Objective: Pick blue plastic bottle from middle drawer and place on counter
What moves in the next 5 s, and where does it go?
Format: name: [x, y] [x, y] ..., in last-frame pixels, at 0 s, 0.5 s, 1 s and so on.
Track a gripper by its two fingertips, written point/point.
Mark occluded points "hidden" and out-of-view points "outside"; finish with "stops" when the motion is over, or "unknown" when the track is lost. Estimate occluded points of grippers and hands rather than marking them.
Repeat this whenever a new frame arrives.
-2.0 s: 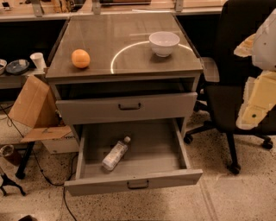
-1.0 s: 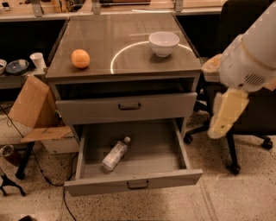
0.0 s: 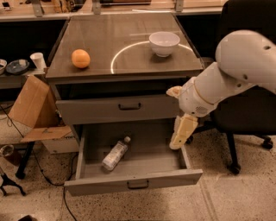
robot gripper with yellow fingers: [167, 92]/[172, 148] [163, 97]/[168, 151] [160, 100]/[162, 152] [154, 104]/[154, 154] [147, 111]/[147, 157] [140, 117]/[142, 160] [133, 123]/[138, 162] [132, 123]/[137, 163] [127, 125]/[132, 165] [118, 128]/[124, 167] [111, 130]/[119, 168]

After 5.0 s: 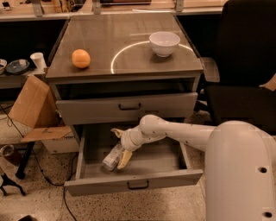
clear plastic bottle: [116, 155] [116, 155] [116, 155] [116, 155] [116, 155] [115, 154] [115, 152] [117, 153] [121, 155] [127, 156] [137, 157]
robot gripper with yellow fingers: [111, 130]/[119, 168] [107, 130]/[116, 167] [103, 131]/[113, 166] [103, 132]/[113, 167] [103, 134]/[113, 167] [104, 137]/[113, 165] [106, 145]/[110, 160] [107, 145]/[112, 160] [111, 147]/[116, 162] [117, 149]/[121, 164] [127, 149]/[130, 165]

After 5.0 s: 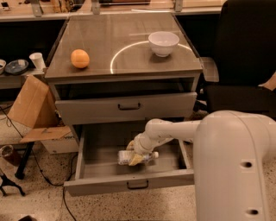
clear plastic bottle: [137, 157] [142, 147] [141, 127] [138, 111] [140, 101] [130, 88] [120, 75] [111, 54] [114, 48] [118, 45] [126, 47]
robot gripper with yellow fingers: [127, 149]/[130, 165] [132, 138]/[135, 155] [130, 117]/[134, 135] [125, 101]/[130, 120] [125, 91]/[131, 111] [116, 77]/[122, 98] [106, 63]/[113, 86] [96, 43]/[106, 65] [100, 37]/[107, 57] [106, 33]/[109, 52] [115, 36]/[116, 54]

